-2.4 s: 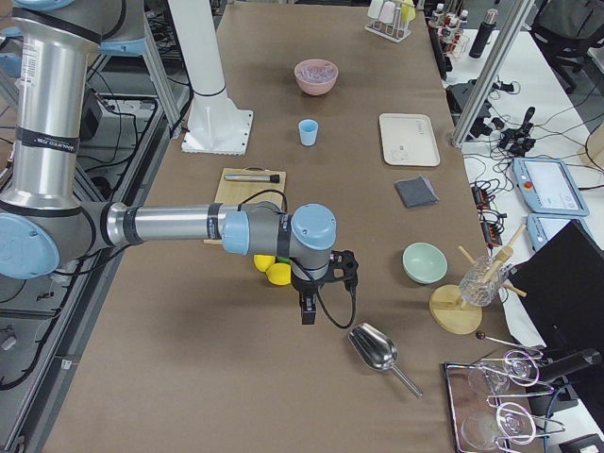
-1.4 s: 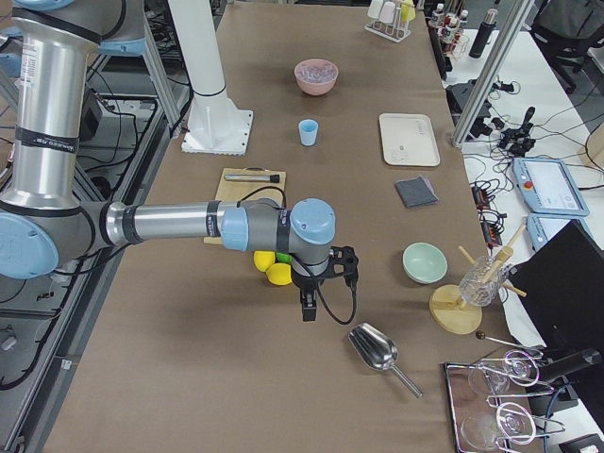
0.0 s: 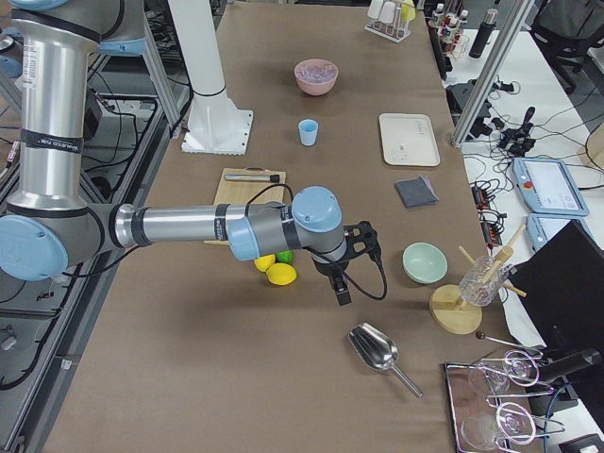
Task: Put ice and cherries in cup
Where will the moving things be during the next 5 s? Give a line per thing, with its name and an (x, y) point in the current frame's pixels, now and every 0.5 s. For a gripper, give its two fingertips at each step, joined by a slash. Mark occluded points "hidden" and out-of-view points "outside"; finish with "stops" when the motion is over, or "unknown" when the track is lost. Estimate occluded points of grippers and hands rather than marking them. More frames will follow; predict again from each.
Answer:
robot's left gripper: outside outside (340, 14)/(331, 19) (333, 41)/(321, 46) (328, 59)/(315, 65) (319, 67)/(308, 71) (313, 68)/(304, 72) (311, 68)/(302, 72) stops
robot's right gripper: (334, 267)/(344, 299) (339, 259)/(346, 291) (339, 245)/(345, 277) stops

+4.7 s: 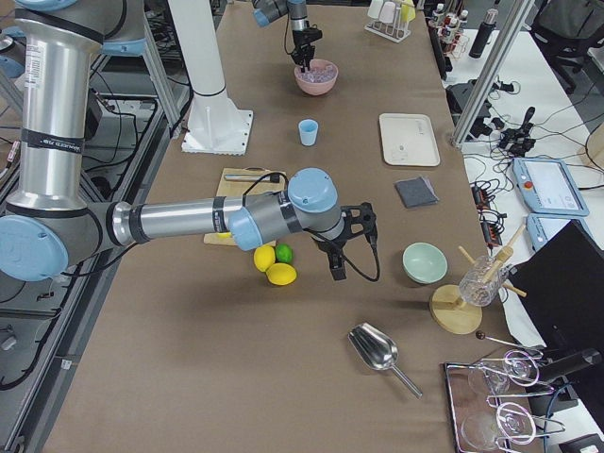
clear ice cube: (306, 71) (308, 72) (310, 72) (309, 80) (307, 96) (304, 111) (306, 116) hidden hidden hidden hidden
robot's left gripper: (307, 72)/(303, 74) (308, 71)/(304, 73) (309, 70)/(305, 72) (317, 80)/(313, 82) (320, 96)/(319, 97) (308, 114)/(307, 115) (306, 119)/(305, 120) (314, 116)/(313, 116) (313, 118)/(313, 119) (313, 115)/(312, 117) (310, 99)/(307, 102)

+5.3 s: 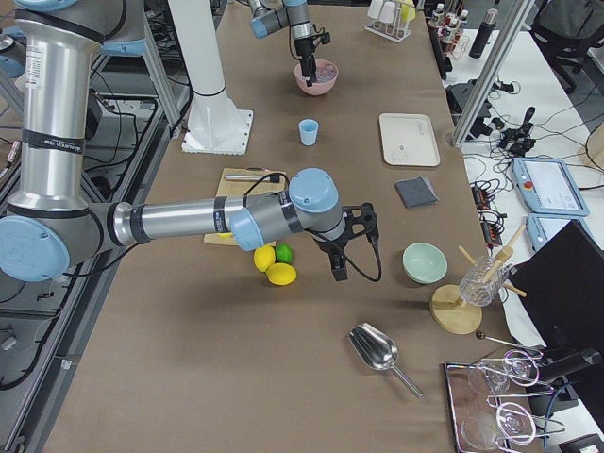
robot's left gripper: (314, 84)/(310, 88) (321, 62)/(312, 68) (319, 62)/(309, 69) (318, 68)/(308, 76) (318, 69)/(308, 77) (318, 70)/(308, 79) (316, 74)/(307, 82) stops

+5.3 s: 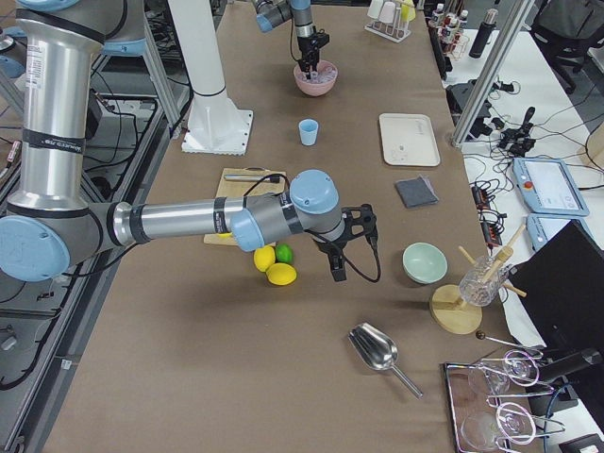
clear ice cube: (311, 76) (313, 81) (314, 86) (314, 96) (312, 109) (306, 118) hidden hidden hidden hidden hidden
robot's left gripper: (314, 76)/(309, 80) (314, 75)/(308, 79) (316, 82)/(312, 84) (318, 95)/(316, 97) (313, 111)/(311, 113) (305, 121)/(303, 122) (310, 120)/(308, 122) (312, 120)/(310, 121) (311, 120)/(309, 122) (310, 117)/(307, 120) (310, 106)/(306, 110)

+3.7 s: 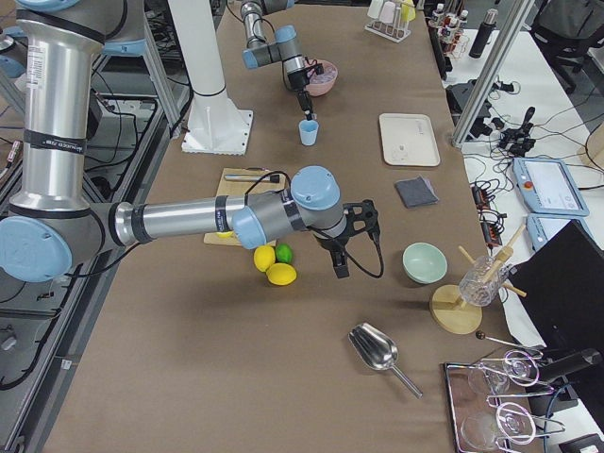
robot's left gripper: (312, 120)/(310, 121) (311, 119)/(308, 121) (311, 115)/(307, 118) (312, 88)/(308, 94) (324, 35)/(317, 46) outside/(325, 3) outside outside stops
robot's right gripper: (339, 240)/(345, 271) (339, 240)/(345, 271) (339, 240)/(345, 272) (339, 240)/(344, 272) (343, 228)/(348, 259) (351, 190)/(353, 216) (339, 175)/(339, 198) (319, 194)/(321, 215) (310, 208)/(311, 229) (305, 217)/(305, 231) (305, 221)/(304, 224)

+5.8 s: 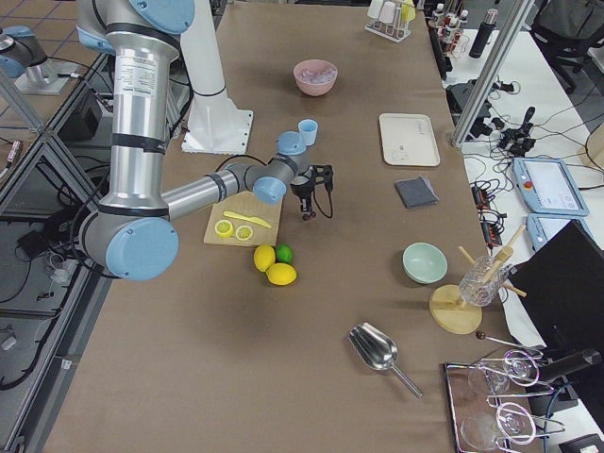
dark red cherries: (309, 216) (307, 183) (306, 149) (305, 116) hidden hidden hidden hidden hidden hidden hidden
robot's left gripper: outside outside outside outside outside outside outside outside outside stops
robot's right gripper: (310, 210)/(310, 211) (322, 166)/(322, 166) (312, 120)/(312, 120) (304, 109)/(305, 110) (301, 101)/(304, 114) (301, 98)/(305, 117) (310, 108)/(312, 129) (320, 129)/(325, 150) (333, 159)/(341, 181) (346, 208)/(360, 232) (311, 271)/(319, 301)

